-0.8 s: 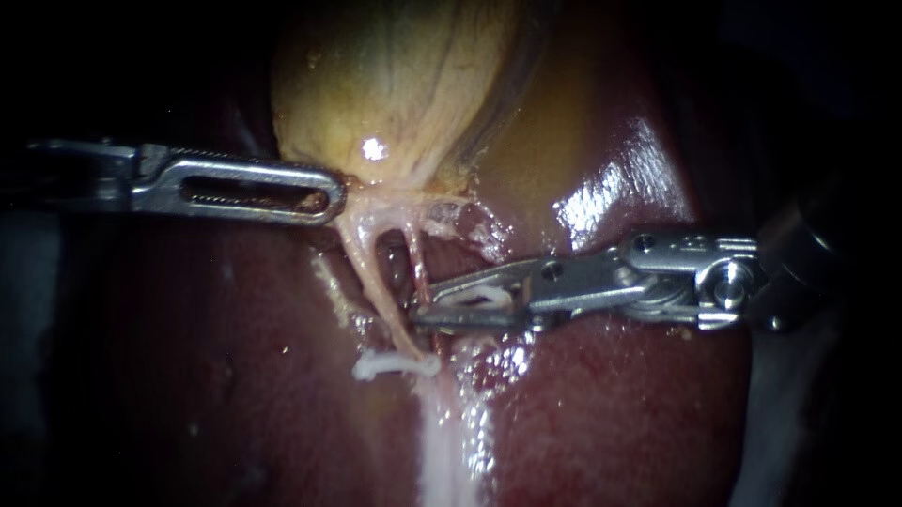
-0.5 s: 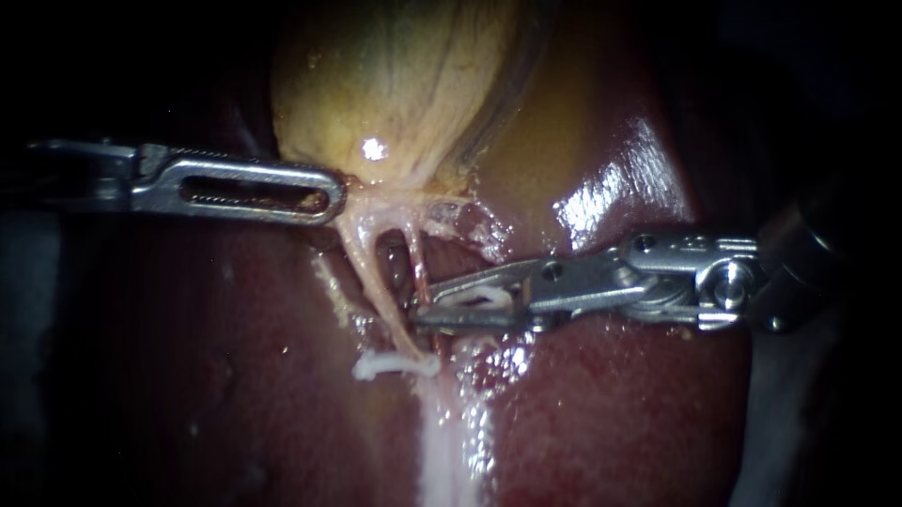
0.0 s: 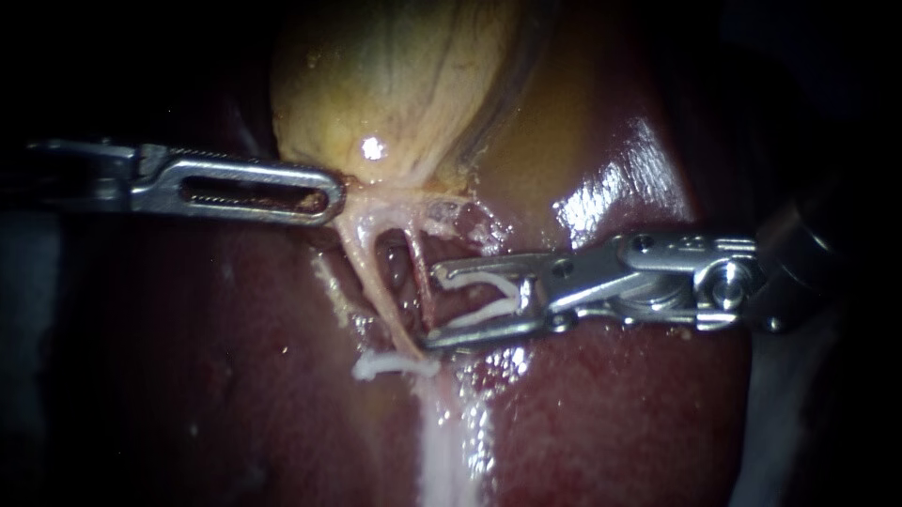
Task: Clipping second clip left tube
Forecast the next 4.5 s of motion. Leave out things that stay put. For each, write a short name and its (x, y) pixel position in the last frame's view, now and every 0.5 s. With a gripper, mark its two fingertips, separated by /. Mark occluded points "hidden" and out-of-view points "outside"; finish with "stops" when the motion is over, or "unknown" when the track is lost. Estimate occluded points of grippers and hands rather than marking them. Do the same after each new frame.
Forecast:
white surgical clip: (481, 299) (483, 297) (488, 311) (475, 323) (445, 337) (405, 353) (389, 360) (381, 364) (378, 357) (376, 346)
right gripper: (435, 270)/(426, 341) (441, 266)/(427, 341) (444, 277)/(430, 359) (430, 292)/(416, 372) (403, 303)/(385, 384) (359, 319)/(348, 403) (343, 334)/(334, 403) (334, 348)/(326, 397) (329, 347)/(324, 380) (326, 342)/(323, 361)

